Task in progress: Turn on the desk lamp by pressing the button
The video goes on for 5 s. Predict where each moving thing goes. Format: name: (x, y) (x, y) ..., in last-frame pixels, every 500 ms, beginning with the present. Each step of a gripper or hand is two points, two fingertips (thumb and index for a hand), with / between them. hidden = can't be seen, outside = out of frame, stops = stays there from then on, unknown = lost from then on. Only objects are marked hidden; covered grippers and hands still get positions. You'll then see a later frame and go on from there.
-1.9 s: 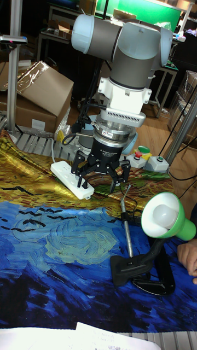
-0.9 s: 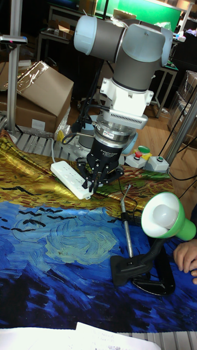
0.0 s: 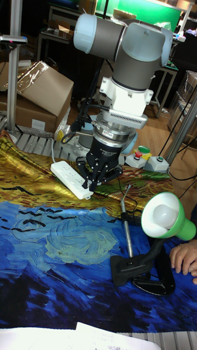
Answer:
black two-finger gripper: (91, 191)/(93, 191) (89, 189)/(92, 190) (83, 189)/(86, 190) (81, 194)/(84, 194) (82, 197)/(84, 197) (86, 198)/(88, 198) (83, 197)/(86, 197) (82, 195)/(84, 195) (82, 192)/(84, 192) (84, 204)/(87, 204) (99, 221)/(102, 221)

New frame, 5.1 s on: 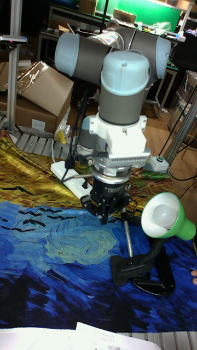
green desk lamp: (156, 235) (155, 235) (149, 233) (138, 230) (147, 234) (151, 236) (147, 237) (144, 239) stops
black metal C-clamp: (149, 257) (149, 257) (144, 257) (136, 256) (143, 258) (145, 259) (143, 261) (141, 264) stops
black two-finger gripper: (102, 224)/(105, 224) (101, 230)/(104, 230) (102, 231)/(105, 231) (105, 232)/(107, 232) (103, 230)/(105, 230) (102, 232)/(104, 231) (103, 236)/(105, 235) (103, 239)/(105, 238) (101, 236)/(104, 235) (100, 236)/(102, 235) (97, 243)/(99, 242)
human hand on the left: outside (170, 268)/(155, 261) (165, 269)/(150, 262) (156, 272)/(142, 264) (164, 270)/(150, 265) (167, 271)/(152, 266) (165, 274)/(152, 270) (164, 277)/(152, 273) stops

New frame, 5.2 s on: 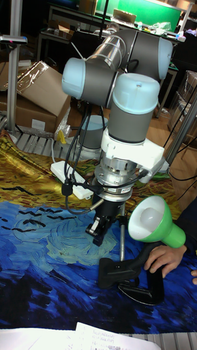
black two-finger gripper: (97, 246)/(99, 245) (93, 251)/(95, 249) (97, 261)/(99, 260) (106, 266)/(108, 264) (111, 267)/(113, 265) (111, 268)/(113, 267) (110, 270)/(111, 269) (95, 269)/(97, 268) (87, 262)/(89, 261) (75, 236)/(77, 236) (77, 233)/(79, 233)
human hand on the left: (163, 277)/(151, 272) (163, 277)/(151, 272) (163, 277)/(151, 272) (161, 279)/(148, 273) stops

